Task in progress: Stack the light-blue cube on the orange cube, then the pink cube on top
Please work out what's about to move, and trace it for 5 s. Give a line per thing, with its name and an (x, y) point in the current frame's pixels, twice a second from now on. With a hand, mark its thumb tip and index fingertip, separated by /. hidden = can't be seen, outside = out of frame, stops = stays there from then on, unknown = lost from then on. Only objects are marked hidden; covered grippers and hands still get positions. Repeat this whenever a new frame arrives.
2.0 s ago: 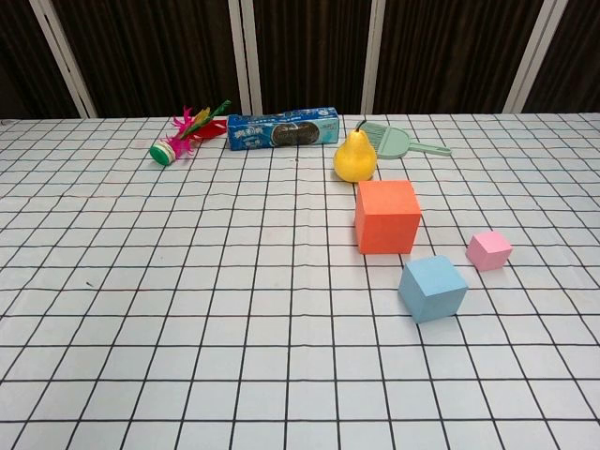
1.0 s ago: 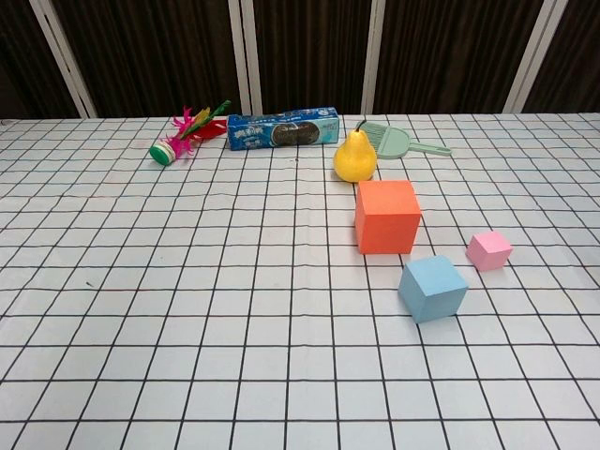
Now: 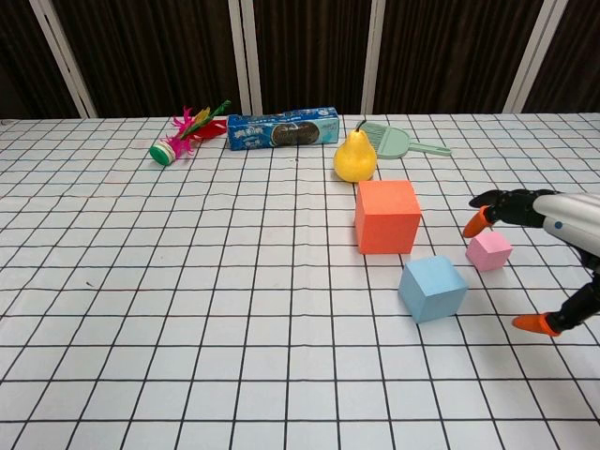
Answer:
light-blue cube: (432, 288) (432, 288) (432, 288) (432, 288) (433, 289) (431, 276) (434, 244) (402, 199) (388, 178) (385, 163) (383, 158)
five-fingered robot hand: (514, 323)/(465, 235) (479, 326)/(435, 246) (450, 320)/(413, 249) (440, 314)/(412, 260) (433, 307)/(409, 262) (429, 289)/(408, 247) (432, 257)/(409, 214) (398, 208)/(377, 173) (382, 183)/(365, 153) (376, 165)/(363, 137) (372, 160)/(363, 132)

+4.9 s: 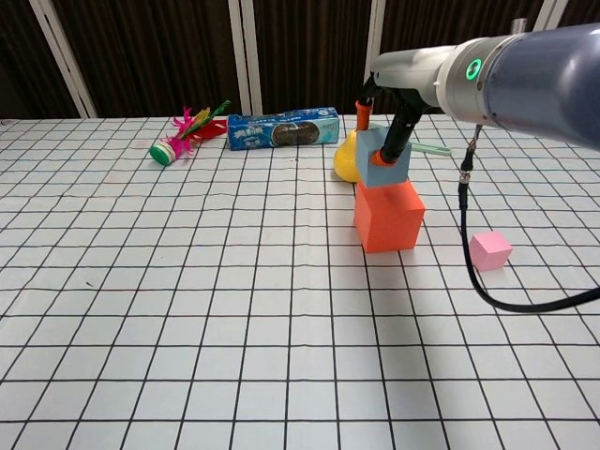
light-blue cube: (382, 157) (387, 163) (390, 168) (392, 169) (393, 171) (394, 172) (388, 173) stops
five-fingered robot hand: (371, 158)/(362, 130) (376, 165)/(367, 137) (379, 170)/(371, 142) (382, 172)/(372, 144) (383, 174)/(374, 145) (383, 174)/(374, 146) (385, 173)/(372, 144) (386, 173)/(371, 145) (387, 172)/(372, 144) (384, 174)/(370, 147) (381, 175)/(370, 147)

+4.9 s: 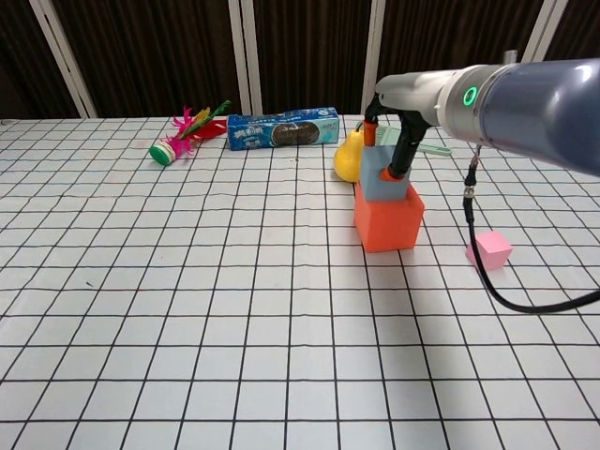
five-fingered robot hand: (381, 174)/(369, 146) (382, 180)/(370, 151) (377, 179)/(364, 150) (377, 173)/(363, 143) (375, 181)/(356, 150) (378, 180)/(357, 151) (380, 179)/(357, 151) (382, 180)/(359, 153) (387, 181)/(364, 154) (390, 183)/(365, 154) (393, 186)/(362, 152)

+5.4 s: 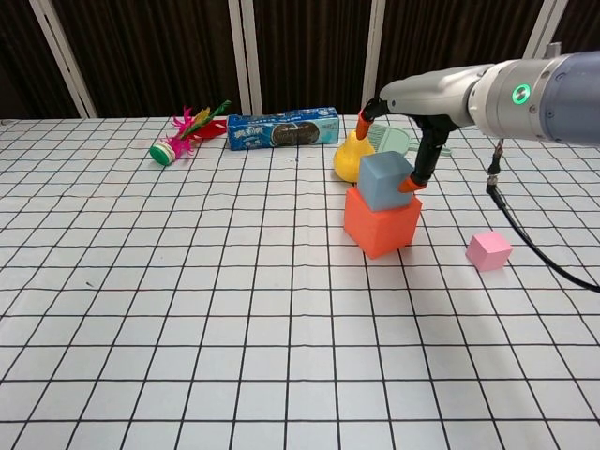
pink cube: (488, 250) (488, 250) (488, 250) (488, 250) (488, 250) (488, 250) (488, 250) (486, 249) (489, 235) (493, 200) (483, 115)
five-fingered robot hand: (399, 188)/(360, 139) (478, 197)/(435, 142) (536, 218)/(496, 168) (520, 249)/(484, 207) (509, 262)/(478, 224) (498, 260)/(475, 229) (489, 254)/(472, 232) (489, 250)/(476, 231) (493, 236)/(480, 217) (497, 199)/(484, 182) (487, 111)/(472, 95)

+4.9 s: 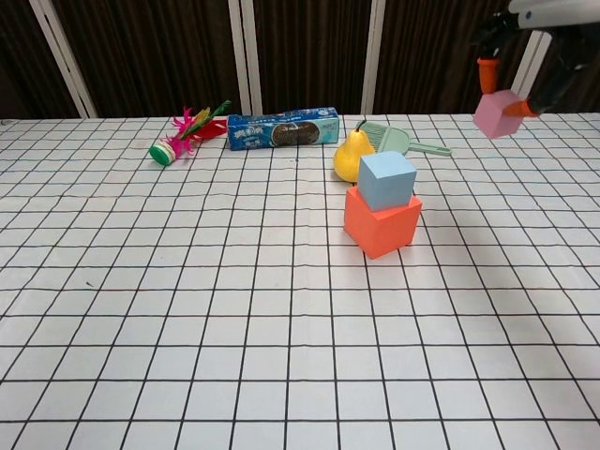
pink cube: (499, 114) (420, 116) (374, 134) (374, 138) (384, 144) stops
five-fingered robot hand: (503, 111)/(488, 94) (422, 113)/(405, 98) (373, 130)/(358, 116) (372, 133)/(359, 120) (382, 140)/(368, 126) stops

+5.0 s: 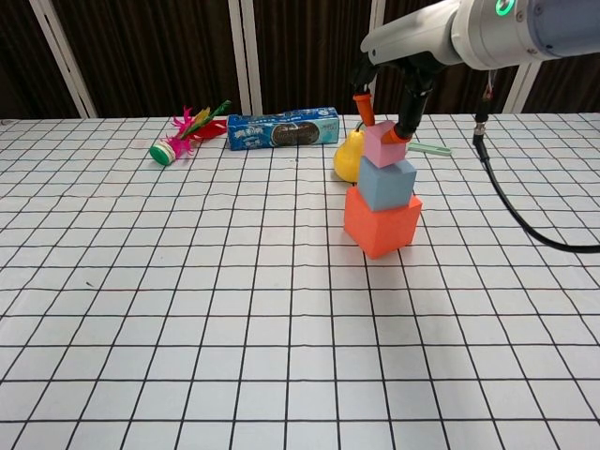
five-fingered robot hand: (382, 140)/(369, 127) (383, 142)/(370, 128) (384, 142)/(371, 129) (385, 142)/(370, 129) (388, 142)/(372, 128) (390, 142)/(375, 129) (391, 143)/(374, 129) (395, 146)/(377, 129) (398, 148)/(378, 129) stops

